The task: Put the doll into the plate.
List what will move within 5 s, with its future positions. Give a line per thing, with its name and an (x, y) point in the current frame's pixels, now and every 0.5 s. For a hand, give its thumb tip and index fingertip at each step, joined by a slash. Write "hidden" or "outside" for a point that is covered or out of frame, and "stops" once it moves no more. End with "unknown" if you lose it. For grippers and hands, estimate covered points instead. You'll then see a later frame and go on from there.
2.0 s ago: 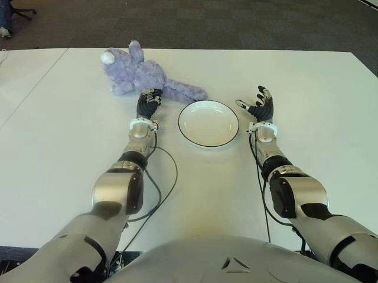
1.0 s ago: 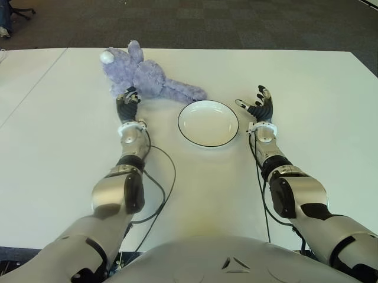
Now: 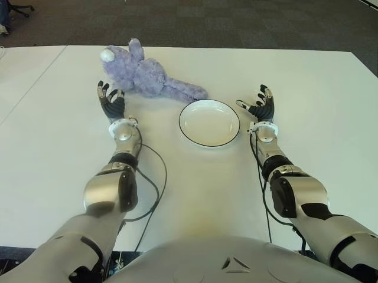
purple plush bunny doll: (147, 75) (147, 75) (147, 75) (147, 75) (147, 75) (147, 75) (147, 75) (147, 75) (148, 75) (151, 75) (156, 74)
left robot hand: (120, 91)/(101, 81) (135, 83)/(112, 68) (140, 63)/(112, 44) (148, 57)/(119, 33) (151, 59)/(125, 29) (151, 70)/(137, 37) (142, 88)/(145, 59) (133, 96)/(139, 69) (133, 101)/(140, 76) (141, 98)/(145, 72) (152, 98)/(153, 72)

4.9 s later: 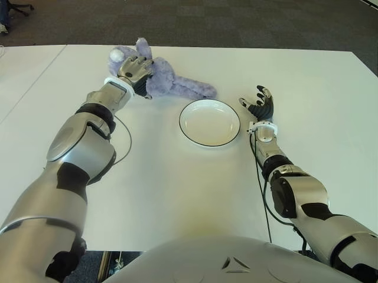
left robot hand: (151, 98)/(153, 72) (157, 98)/(155, 75) (162, 98)/(156, 77) (160, 104)/(154, 86) (145, 120)/(147, 102) (129, 144)/(142, 124) (118, 154)/(141, 129) (122, 109)/(141, 71) (136, 38)/(144, 3) (159, 35)/(161, 18) (183, 79)/(180, 56)

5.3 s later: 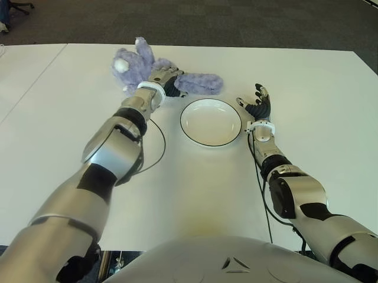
purple plush bunny doll: (161, 74) (158, 75) (156, 76) (155, 76) (152, 79) (142, 83) (128, 90) (123, 94) stops
left robot hand: (187, 94)/(184, 74) (185, 99)/(180, 77) (184, 105)/(177, 81) (183, 104)/(174, 82) (173, 106)/(170, 86) (158, 121)/(163, 101) (144, 155)/(158, 132) (137, 180)/(158, 153) (137, 177)/(161, 149) (138, 155)/(164, 125) (131, 99)/(152, 57)

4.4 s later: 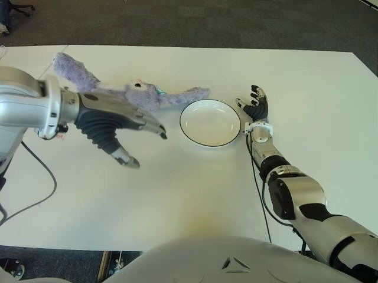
left robot hand: (139, 166)/(166, 138) (133, 111)/(154, 71) (132, 72)/(145, 23) (152, 92)/(155, 56) (166, 102)/(166, 78) (174, 106)/(168, 86) (174, 106)/(165, 86) (173, 108)/(164, 87) (171, 107)/(168, 91) (169, 105)/(173, 95) (166, 105)/(172, 97)
right robot hand: (237, 99)/(252, 86) (237, 99)/(251, 86) (238, 99)/(251, 87) (238, 99)/(251, 87) (238, 98)/(250, 86) (239, 98)/(251, 87) (242, 99)/(250, 88) (244, 99)/(250, 88) (245, 98)/(252, 89) (247, 98)/(254, 89) (250, 99)/(255, 90)

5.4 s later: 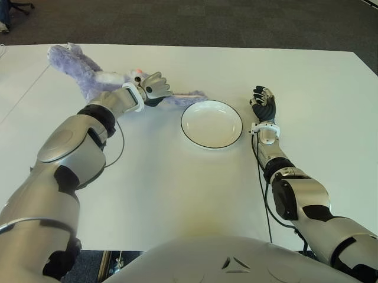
purple plush bunny doll: (119, 83) (116, 61) (103, 17) (101, 10) (128, 20) (173, 42) (219, 63) (228, 75) (227, 83) (224, 92) (219, 100)
left robot hand: (166, 103)/(172, 93) (165, 80)/(172, 71) (162, 33)/(171, 23) (160, 23)/(169, 12) (182, 32)/(191, 20) (219, 53)/(228, 42) (256, 74)/(265, 65) (262, 87)/(271, 76) (260, 98)/(270, 85) (256, 110)/(266, 96) (250, 121)/(261, 107)
right robot hand: (252, 100)/(254, 90) (249, 97)/(254, 90) (249, 98)/(254, 90) (249, 98)/(254, 90) (250, 98)/(254, 90) (250, 98)/(254, 90) (250, 98)/(254, 90) (250, 98)/(255, 89) (250, 98)/(255, 89) (249, 98)/(257, 88) (248, 98)/(260, 85)

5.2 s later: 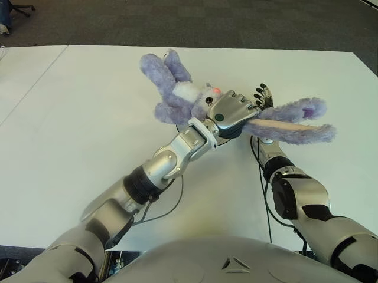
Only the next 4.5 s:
purple plush bunny doll: (217, 103) (212, 108) (207, 111) (204, 109) (204, 109) (203, 108) stops
white plate with dark rim: (205, 123) (197, 123) (190, 122) (187, 121) (187, 121) (187, 119) stops
left robot hand: (248, 126)/(259, 111) (242, 132)/(253, 119) (237, 135)/(247, 123) (235, 133)/(245, 120) (235, 133)/(245, 119) (235, 131)/(245, 118) (237, 133)/(247, 115) (240, 138)/(250, 112) (245, 141)/(252, 108) (245, 141)/(252, 108)
right robot hand: (248, 98)/(261, 84) (245, 99)/(259, 85) (244, 100)/(257, 85) (244, 100)/(257, 85) (244, 100)/(258, 85) (245, 99)/(255, 87) (246, 99)/(257, 86) (244, 100)/(258, 86) (241, 102)/(259, 84) (240, 103)/(258, 84)

